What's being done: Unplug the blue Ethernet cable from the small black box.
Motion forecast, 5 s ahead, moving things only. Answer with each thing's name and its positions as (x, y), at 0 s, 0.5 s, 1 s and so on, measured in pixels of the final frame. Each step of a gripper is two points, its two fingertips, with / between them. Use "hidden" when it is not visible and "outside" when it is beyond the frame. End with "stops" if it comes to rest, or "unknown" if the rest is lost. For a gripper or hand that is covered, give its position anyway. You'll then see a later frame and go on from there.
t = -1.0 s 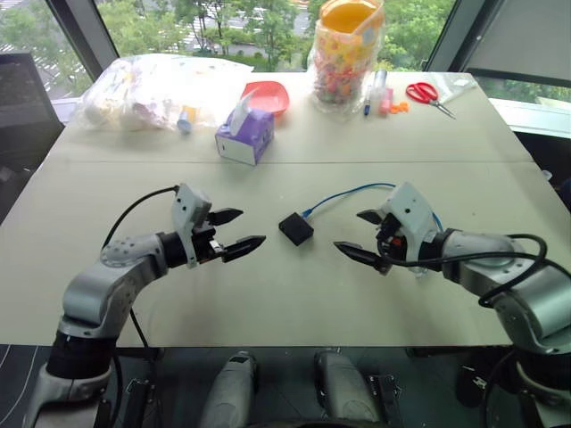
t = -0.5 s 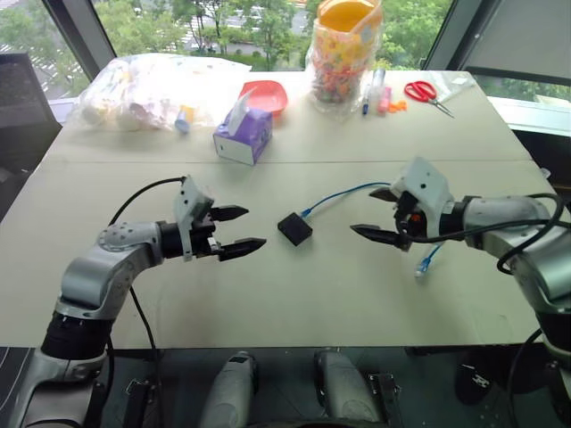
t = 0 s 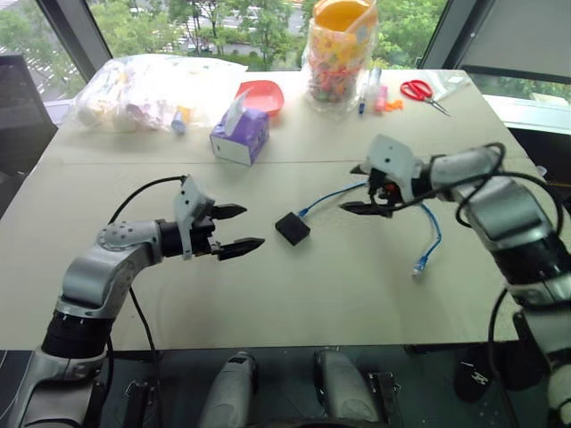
small black box: (294, 229) (286, 217) (277, 202) (273, 180) (261, 175) (250, 184) (254, 202) (253, 207) (250, 210) (246, 212) (241, 206)
blue Ethernet cable: (396, 189) (391, 191) (384, 192) (375, 187) (367, 183) (362, 188) (366, 199) (370, 203) (375, 206) (381, 208) (408, 201)
left gripper: (247, 210)/(265, 240) (242, 203)/(262, 233) (239, 198)/(261, 225) (241, 183)/(261, 205) (259, 173)/(266, 185) (254, 182)/(258, 191) (260, 202)/(262, 212) (259, 207)/(261, 218) (256, 210)/(257, 221) (253, 212)/(253, 223) (247, 205)/(249, 216)
right gripper: (350, 171)/(338, 206) (316, 173)/(313, 198) (298, 179)/(297, 192) (287, 167)/(288, 173) (278, 159)/(280, 167) (286, 158)/(283, 194) (282, 181)/(277, 207) (282, 192)/(278, 214) (289, 201)/(285, 216) (297, 210)/(293, 218) (319, 188)/(317, 193)

